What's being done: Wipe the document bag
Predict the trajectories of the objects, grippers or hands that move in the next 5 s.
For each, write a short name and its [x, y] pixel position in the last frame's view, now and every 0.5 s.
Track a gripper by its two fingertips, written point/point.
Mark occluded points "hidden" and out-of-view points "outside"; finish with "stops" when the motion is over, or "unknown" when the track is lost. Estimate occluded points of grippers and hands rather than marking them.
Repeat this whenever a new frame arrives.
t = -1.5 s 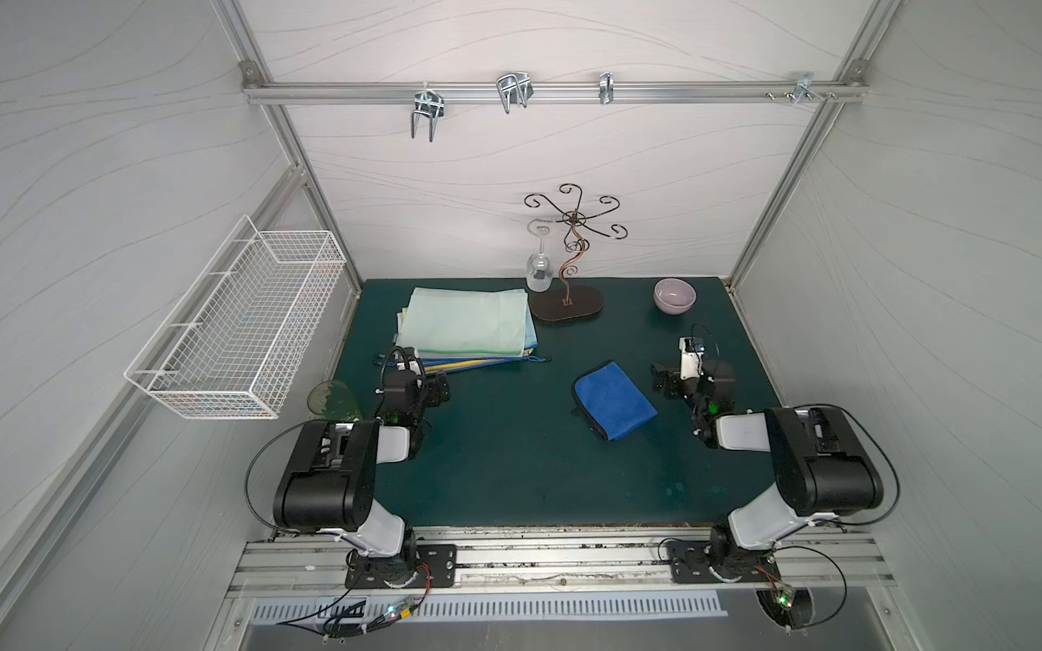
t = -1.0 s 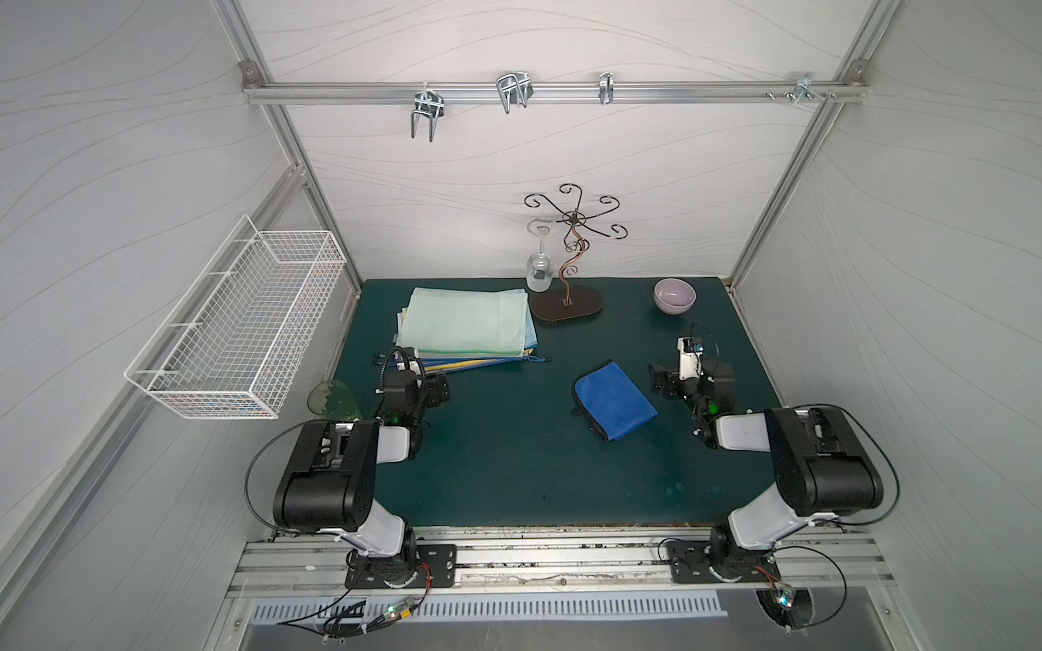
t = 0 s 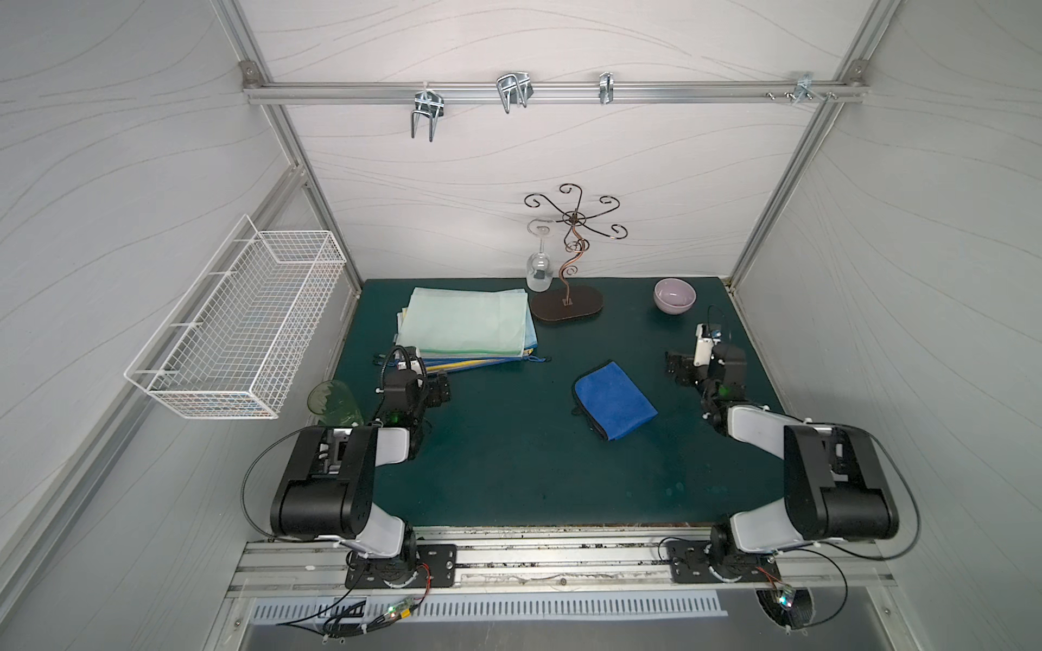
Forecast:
green mesh document bag: [464, 324] [464, 324] [464, 324] [464, 324] [464, 324] [464, 324] [467, 320] [470, 315] [473, 322] [490, 353] [513, 402]
robot's left gripper: [405, 375]/[443, 372] [412, 349]/[450, 343] [428, 357]/[445, 341] [424, 351]/[435, 336] [423, 351]/[434, 334] [422, 356]/[435, 336] [427, 348]/[434, 338] [437, 337]/[437, 337] [435, 330]/[435, 330] [452, 363]/[452, 363] [467, 417]/[467, 417]
robot's right gripper: [670, 351]/[707, 354] [669, 339]/[702, 357] [630, 350]/[665, 361] [626, 356]/[661, 366] [623, 352]/[656, 362] [620, 352]/[654, 362] [618, 350]/[651, 360] [612, 350]/[645, 359] [606, 351]/[639, 359] [594, 372]/[629, 376] [601, 391]/[636, 394]

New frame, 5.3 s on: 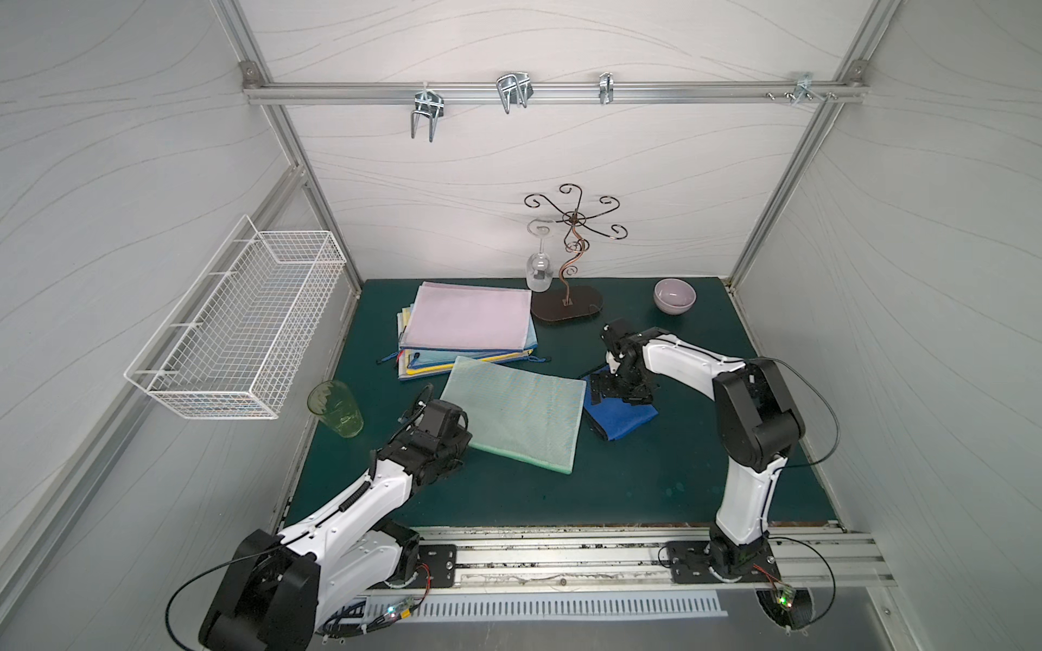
green mesh document bag: [511, 413] [510, 428] [526, 436] [542, 444] [545, 446] stops
blue cloth: [614, 400] [617, 404] [596, 390] [574, 377] [548, 409] [523, 426] [516, 422] [564, 412] [604, 413] [581, 415] [537, 410]
robot's left gripper: [462, 441]/[462, 441] [460, 462]/[460, 462] [480, 459]/[480, 459] [481, 462]/[482, 462] [482, 462]/[482, 461] [482, 460]/[482, 460] [483, 459]/[483, 459] [485, 454]/[485, 454] stops
robot's right gripper: [594, 401]/[630, 401] [601, 407]/[632, 407] [627, 404]/[629, 405] [596, 372]/[597, 372] [518, 438]/[520, 438] [576, 392]/[578, 392] [513, 430]/[515, 430] [558, 427]/[560, 427] [605, 446]/[606, 446] [527, 406]/[528, 406] [561, 408]/[563, 408]

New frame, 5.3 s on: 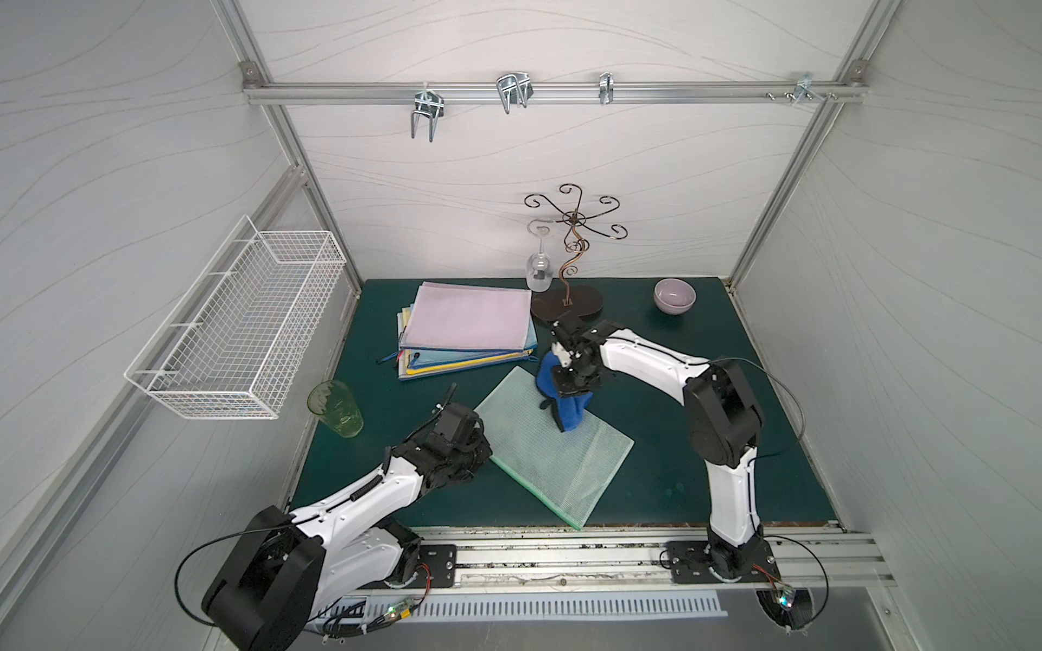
green mesh document bag: [552, 444] [552, 446] [552, 446] [519, 432] [454, 387] [533, 415] [527, 417] [521, 418] [524, 421] [531, 425] [538, 429]
blue cloth: [563, 392] [567, 395] [548, 453] [618, 416] [617, 408] [647, 395] [661, 393] [675, 391] [680, 391] [681, 391] [668, 390]
robot's left gripper: [487, 450]/[487, 450] [487, 452]/[487, 451] [485, 449]/[486, 449] [463, 402]/[463, 402] [467, 352]/[467, 352] [577, 404]/[577, 404] [613, 426]/[613, 426] [593, 424]/[593, 424] [468, 331]/[468, 331] [519, 333]/[519, 333] [598, 434]/[598, 434]
robot's right gripper: [558, 394]/[560, 394] [532, 404]/[533, 404] [544, 456]/[546, 455] [617, 407]/[619, 407] [615, 414]/[617, 414] [644, 395]/[645, 395] [671, 390]/[673, 390] [687, 388]/[689, 388] [666, 399]/[668, 400] [676, 397]/[678, 398] [686, 392]/[688, 393]

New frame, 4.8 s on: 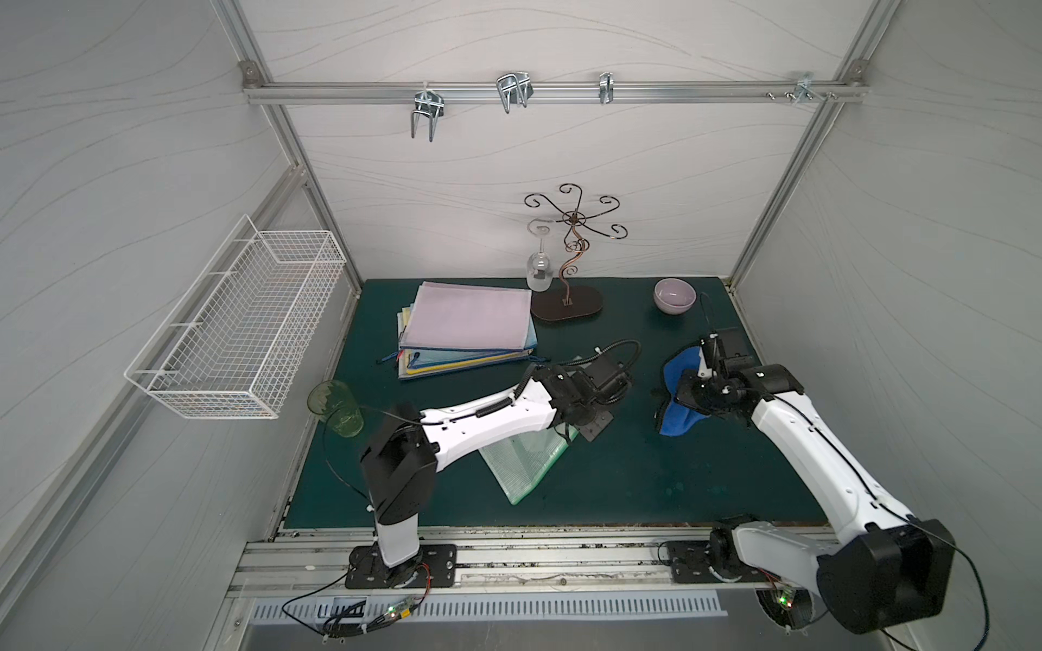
green mesh document bag: [536, 428] [544, 430] [552, 431] [553, 432] [553, 433] [580, 426] [659, 405] [646, 409] [598, 422] [588, 425] [588, 425]
blue cloth: [682, 391] [640, 389] [597, 387] [565, 397] [532, 407] [538, 414] [624, 397] [597, 405] [562, 390] [563, 409] [618, 405]
robot's left gripper: [591, 413]/[591, 413] [597, 425]/[613, 442] [521, 424]/[522, 424] [498, 453]/[498, 453] [499, 453]/[499, 453] [496, 455]/[496, 455] [495, 453]/[495, 453] [506, 439]/[506, 438] [517, 426]/[517, 426] [540, 432]/[540, 432] [536, 435]/[536, 435]
robot's right gripper: [684, 394]/[686, 395] [682, 385]/[684, 385] [595, 394]/[597, 394] [525, 445]/[526, 445] [590, 400]/[592, 400] [521, 437]/[523, 437] [621, 400]/[622, 400] [572, 423]/[574, 424] [548, 410]/[550, 410] [564, 414]/[565, 414] [601, 415]/[603, 415]

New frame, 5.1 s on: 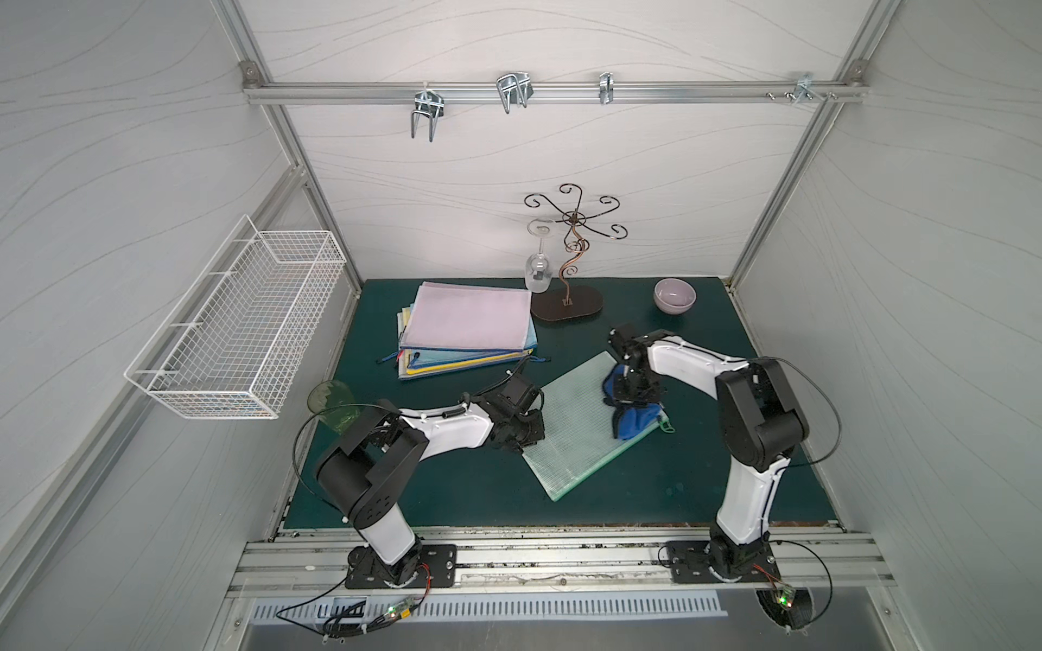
green mesh document bag: [588, 425] [580, 426] [572, 427] [568, 428] stops
blue cloth: [632, 402] [668, 443] [694, 475] [681, 472] [668, 469] [664, 467] [662, 468] stops
robot's left gripper: [535, 436]/[535, 436] [512, 441]/[512, 441] [502, 443]/[502, 443] [501, 442]/[501, 442] [543, 421]/[545, 421] [595, 422]/[603, 425] [633, 469]/[640, 474] [631, 476]/[640, 481] [630, 474]/[640, 479] [605, 434]/[621, 441] [567, 437]/[583, 438]
robot's right gripper: [635, 405]/[637, 405] [700, 408]/[702, 409] [686, 461]/[705, 470] [669, 429]/[713, 446] [647, 450]/[691, 463] [639, 455]/[679, 472] [639, 453]/[677, 476] [638, 450]/[675, 477] [665, 437]/[702, 468] [648, 407]/[663, 416] [632, 395]/[648, 402]

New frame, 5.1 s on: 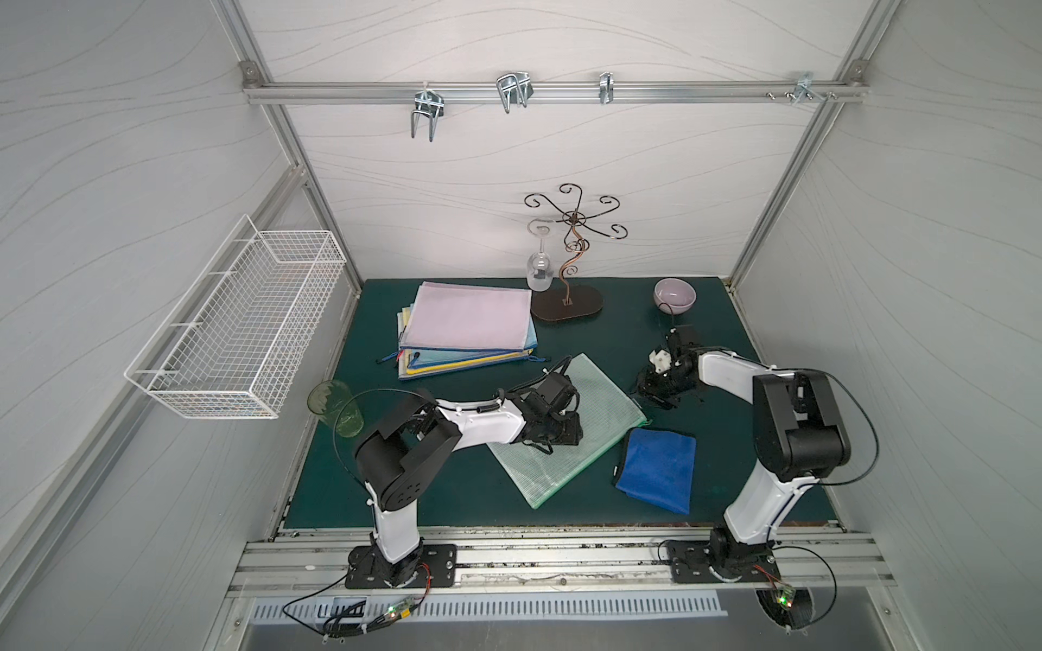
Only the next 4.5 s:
green mesh document bag: [562, 428] [560, 426] [589, 366] [623, 366] [656, 365] [676, 365] stops
robot's left gripper: [566, 433]/[581, 433] [565, 430]/[579, 429] [545, 407]/[561, 406] [537, 416]/[553, 416] [531, 412]/[548, 412] [517, 409]/[536, 408] [472, 378]/[488, 369] [441, 360]/[454, 345] [435, 348]/[447, 333] [442, 342]/[450, 331]
robot's right gripper: [627, 395]/[642, 402] [612, 409]/[614, 410] [641, 344]/[641, 344] [713, 370]/[713, 370] [735, 365]/[735, 365] [724, 359]/[762, 372] [624, 342]/[659, 349] [587, 367]/[619, 372] stops

